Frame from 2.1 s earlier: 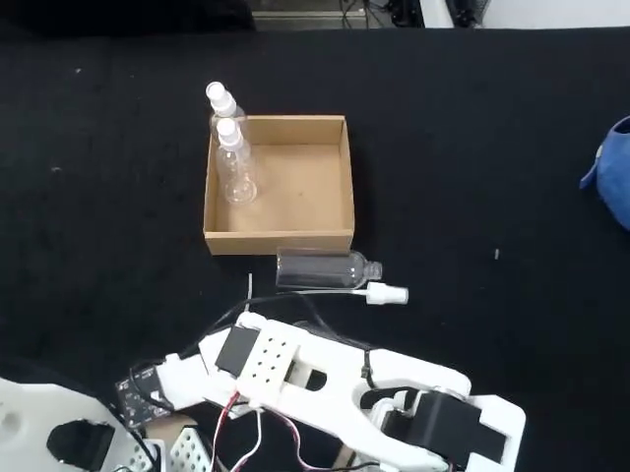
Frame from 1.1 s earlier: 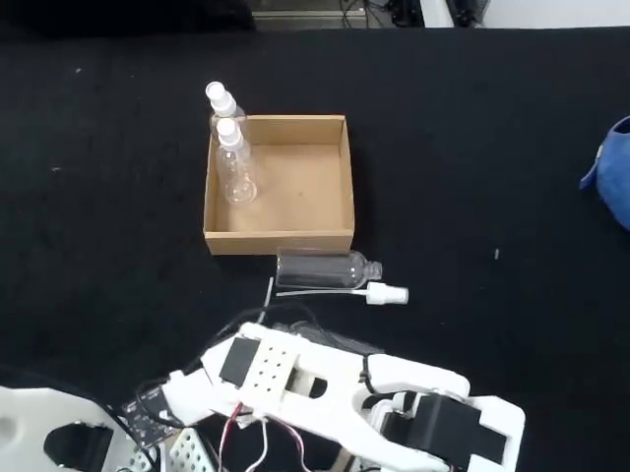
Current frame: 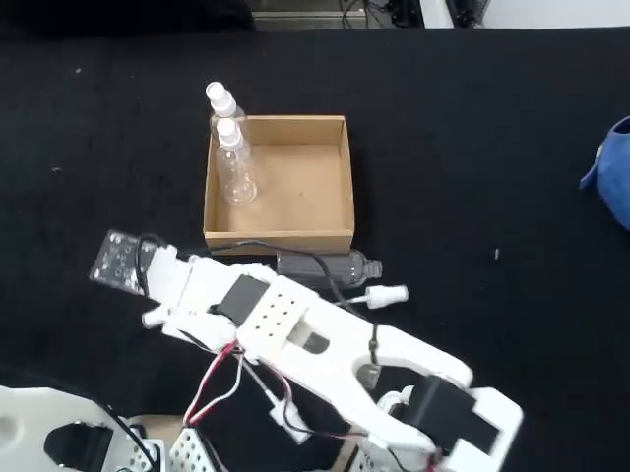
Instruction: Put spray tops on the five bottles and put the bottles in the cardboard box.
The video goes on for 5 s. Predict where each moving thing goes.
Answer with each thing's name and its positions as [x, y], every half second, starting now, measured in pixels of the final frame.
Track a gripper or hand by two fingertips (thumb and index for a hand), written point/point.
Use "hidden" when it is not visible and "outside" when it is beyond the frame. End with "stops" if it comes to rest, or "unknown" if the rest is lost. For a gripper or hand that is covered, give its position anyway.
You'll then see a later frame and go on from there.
white spray top with tube: [202, 296] [202, 291] [205, 295] [209, 301] [209, 303] hidden [143, 187] [171, 140] [204, 107] [235, 93] [246, 75]
clear plastic bottle: hidden hidden hidden hidden hidden hidden hidden hidden [50, 265] [96, 220] [140, 204]
left gripper: outside outside outside outside outside outside outside outside [17, 233]/[52, 220] [59, 190]/[116, 184] [108, 183]/[168, 179]
right gripper: [175, 324]/[165, 299] [175, 320]/[165, 296] [176, 325]/[166, 302] [177, 333]/[167, 310] [166, 312]/[161, 289] [135, 255]/[146, 230] [115, 195]/[142, 167] [133, 135]/[172, 110] [167, 95]/[211, 78] [200, 76]/[249, 61] [212, 52]/[260, 38]
human hand: outside outside outside [228, 17]/[213, 25] [223, 24]/[202, 31] [225, 13]/[215, 27] [221, 13]/[209, 23] [221, 9]/[210, 17] [220, 3]/[212, 10] outside outside

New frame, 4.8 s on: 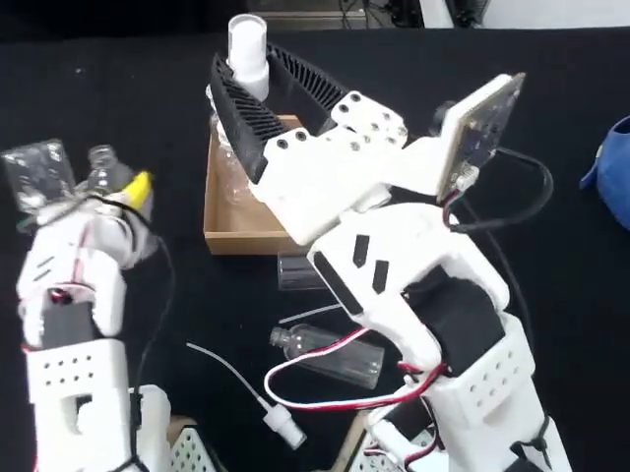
white spray top with tube: [250, 79] [239, 69] [227, 59] [218, 54] [218, 54] [220, 67] [222, 69] [216, 92] [213, 122] [215, 156] [216, 185]
clear plastic bottle: [121, 202] [169, 208] [217, 215] [222, 217] [222, 217] [219, 206] stops
left gripper: [87, 181]/[148, 173] [140, 187]/[198, 189] [193, 194]/[249, 205] [200, 195]/[257, 207] [200, 195]/[257, 207] [195, 181]/[252, 198] [194, 178]/[251, 196] [196, 179]/[252, 197] [196, 181]/[253, 197] [196, 180]/[254, 195] [196, 179]/[256, 193]
right gripper: [217, 55]/[264, 41] [205, 47]/[253, 34] [194, 38]/[242, 27] [185, 31]/[233, 21] [185, 30]/[233, 21] [189, 44]/[236, 32] [191, 47]/[242, 37] [185, 75]/[228, 61] [185, 115]/[226, 97] [177, 135]/[218, 108] [176, 150]/[212, 120]

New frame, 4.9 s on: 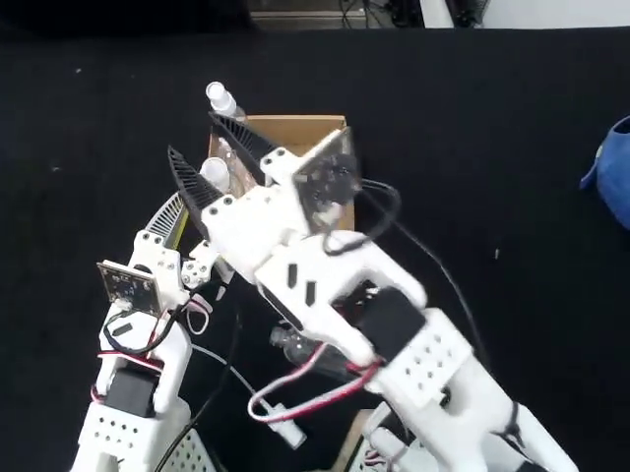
white spray top with tube: [217, 185] [215, 185] [215, 184] [216, 184] [216, 184] [213, 183] [210, 175] [211, 148] [217, 150] [222, 156] [211, 162]
clear plastic bottle: [219, 204] [219, 204] [219, 204] [219, 204] [219, 204] [217, 201] [215, 193] [216, 173] [220, 176] [223, 184] [217, 190]
left gripper: [196, 179]/[256, 193] [196, 179]/[256, 192] [196, 179]/[256, 191] [196, 179]/[256, 190] [196, 179]/[256, 190] [194, 175]/[255, 186] [191, 165]/[253, 175] [191, 146]/[250, 153] [196, 150]/[253, 158] [201, 158]/[255, 165] [194, 168]/[247, 170]
right gripper: [168, 147]/[210, 112] [206, 166]/[222, 154] [229, 145]/[238, 137] [339, 131]/[349, 124] [407, 152]/[418, 145] [402, 177]/[413, 170] [397, 191]/[407, 184] stops

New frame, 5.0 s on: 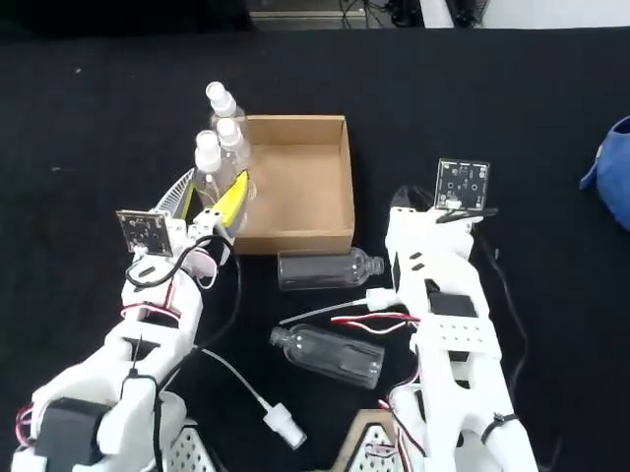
white spray top with tube: [211, 162] [213, 160] [210, 161] [208, 162] [207, 165] [209, 169] [210, 170] [212, 167] [212, 167] [211, 171] [218, 177]
clear plastic bottle: [217, 190] [218, 189] [216, 189] [214, 190] [214, 193] [217, 197] [219, 198] [219, 196] [219, 196] [219, 199] [223, 202]
left gripper: [194, 168]/[247, 170] [196, 170]/[247, 172] [195, 172]/[246, 172] [194, 175]/[245, 173] [194, 179]/[245, 177] [196, 181]/[246, 179] [197, 182]/[247, 180] [198, 178]/[248, 178] [199, 177]/[248, 178] [199, 179]/[252, 180] [194, 180]/[259, 183]

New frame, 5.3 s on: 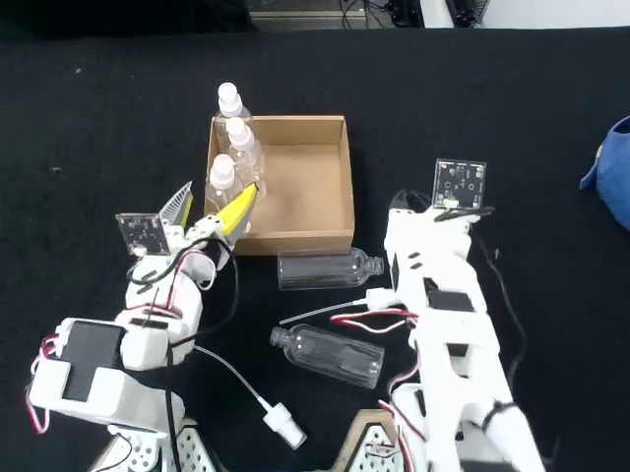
left gripper: [191, 181]/[256, 183] [186, 180]/[253, 182] [183, 191]/[250, 192] [152, 209]/[203, 205] [117, 219]/[151, 209] [107, 210]/[139, 200] [94, 221]/[125, 208] stops
right gripper: [395, 197]/[405, 190] [391, 200]/[401, 193] [391, 200]/[401, 193] [391, 200]/[401, 193] [391, 200]/[401, 193] [392, 198]/[402, 191] [380, 183]/[390, 176] [306, 153]/[314, 146] [287, 165]/[294, 157] [274, 176]/[281, 168] [263, 181]/[270, 173]

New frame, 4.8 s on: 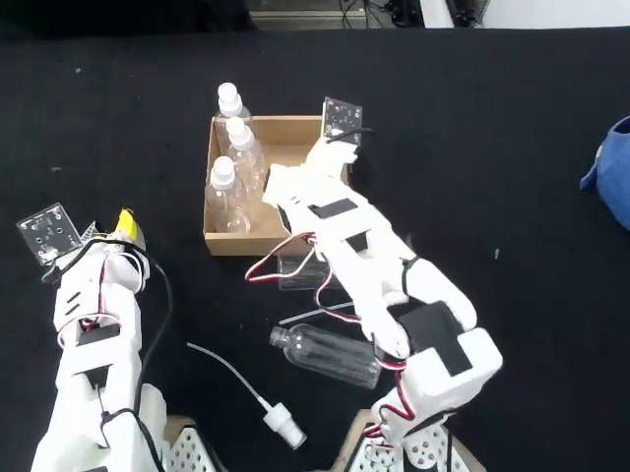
left gripper: [94, 221]/[125, 208] [94, 221]/[125, 208] [94, 221]/[125, 208] [94, 221]/[125, 208] [94, 221]/[125, 208] [94, 221]/[125, 208] [94, 221]/[125, 208] [92, 222]/[122, 209] [78, 227]/[108, 212] [42, 243]/[69, 226] outside
right gripper: [268, 181]/[275, 173] [255, 181]/[262, 173] [254, 181]/[261, 173] [253, 181]/[260, 173] [252, 180]/[259, 172] [261, 177]/[269, 169] [279, 188]/[288, 181] [294, 201]/[303, 194] [276, 264]/[285, 252] [256, 322]/[264, 307] [238, 359]/[253, 338]

